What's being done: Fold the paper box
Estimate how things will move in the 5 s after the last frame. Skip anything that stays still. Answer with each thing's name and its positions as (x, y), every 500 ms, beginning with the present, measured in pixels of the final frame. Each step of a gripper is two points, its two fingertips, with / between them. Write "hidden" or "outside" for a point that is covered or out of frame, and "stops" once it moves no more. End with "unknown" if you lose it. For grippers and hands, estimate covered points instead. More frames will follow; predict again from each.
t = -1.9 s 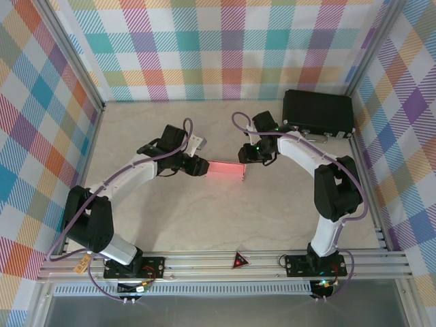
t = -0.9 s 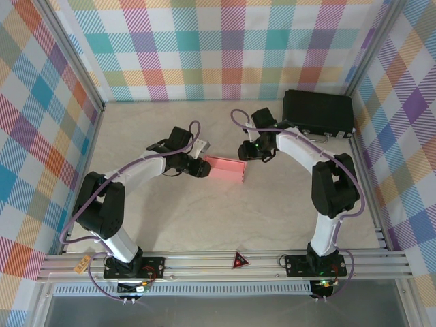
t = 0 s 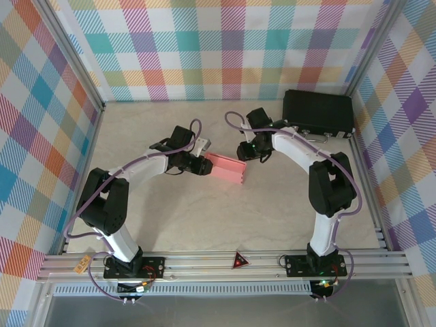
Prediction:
robot's left gripper: (204, 167)/(211, 169) (205, 168)/(211, 170) (205, 168)/(211, 170) (205, 168)/(212, 170) (206, 167)/(212, 169) (206, 167)/(212, 169) (206, 167)/(212, 169) (199, 155)/(209, 157) (202, 155)/(211, 156) (205, 151)/(213, 151) (205, 155)/(212, 156)
robot's right gripper: (241, 158)/(249, 156) (242, 158)/(251, 155) (248, 150)/(257, 147) (231, 150)/(239, 146) (226, 158)/(231, 155) (227, 163)/(230, 161) (226, 164)/(229, 163) (226, 164)/(229, 163) (225, 165)/(228, 163) (224, 166)/(227, 164) (220, 170)/(227, 164)

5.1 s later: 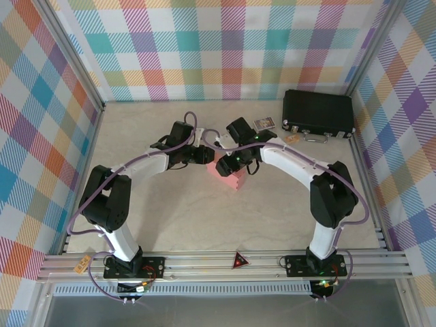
robot's left gripper: (205, 155)/(212, 156) (206, 155)/(212, 156) (204, 156)/(212, 157) (182, 154)/(196, 155) (165, 164)/(182, 163) (153, 160)/(176, 158) (137, 157)/(162, 156) (141, 163)/(164, 162) stops
robot's right gripper: (221, 170)/(230, 164) (225, 171)/(235, 161) (227, 178)/(234, 171) (230, 168)/(235, 161) (226, 178)/(230, 164) (224, 180)/(239, 160) (286, 152)/(312, 151) (295, 161)/(318, 164) (294, 156)/(316, 159) (291, 155)/(313, 156) (287, 156)/(309, 156)

